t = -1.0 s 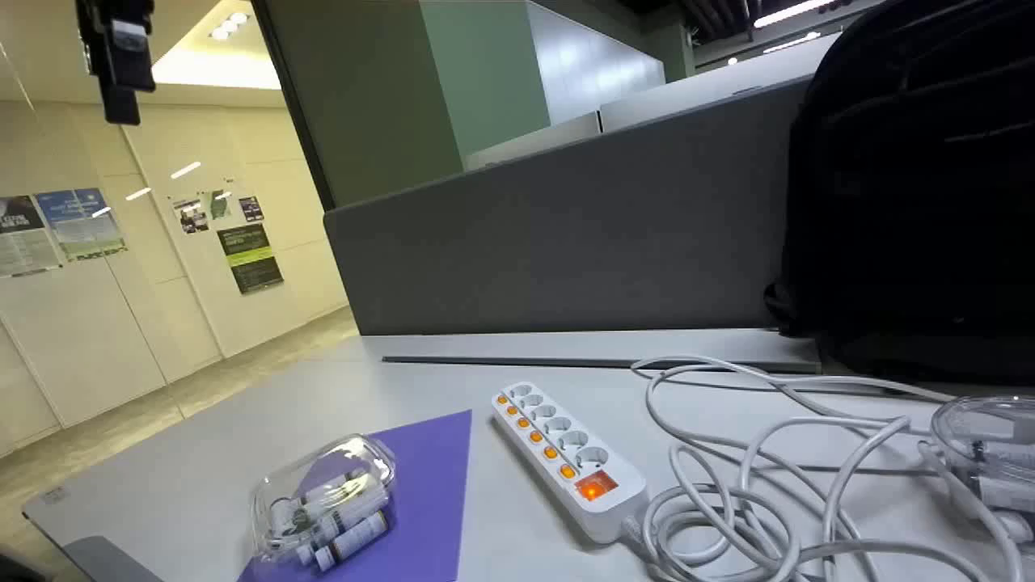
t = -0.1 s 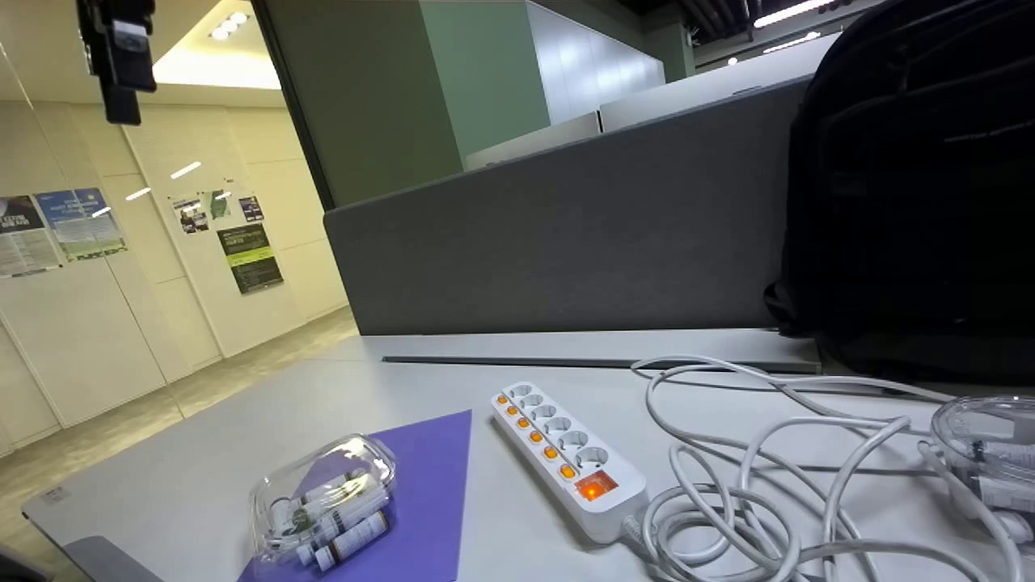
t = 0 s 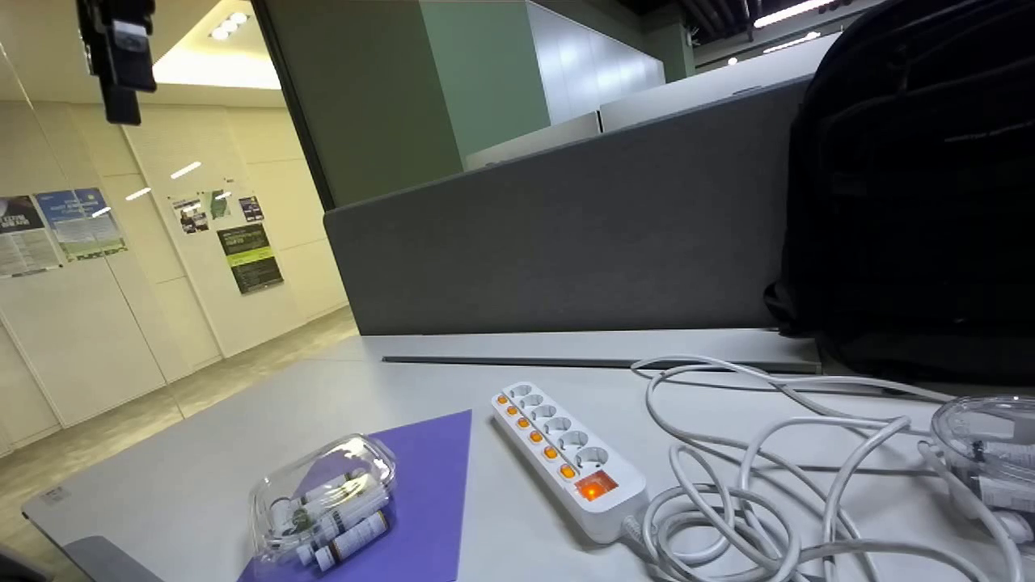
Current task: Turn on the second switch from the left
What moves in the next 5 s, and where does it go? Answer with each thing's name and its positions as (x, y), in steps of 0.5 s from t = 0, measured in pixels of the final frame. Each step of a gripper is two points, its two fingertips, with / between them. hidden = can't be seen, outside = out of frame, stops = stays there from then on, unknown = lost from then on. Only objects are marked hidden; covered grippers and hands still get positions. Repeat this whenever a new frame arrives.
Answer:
gripper: (142, 89)/(127, 120) (266, 100)/(241, 134) (414, 186)/(389, 206) (474, 247)/(466, 250) (480, 292)/(480, 292) (484, 295)/(483, 295) (492, 324)/(492, 323) (500, 365)/(500, 365) (503, 384)/(503, 384) (505, 395)/(505, 395) (505, 403)/(505, 403)

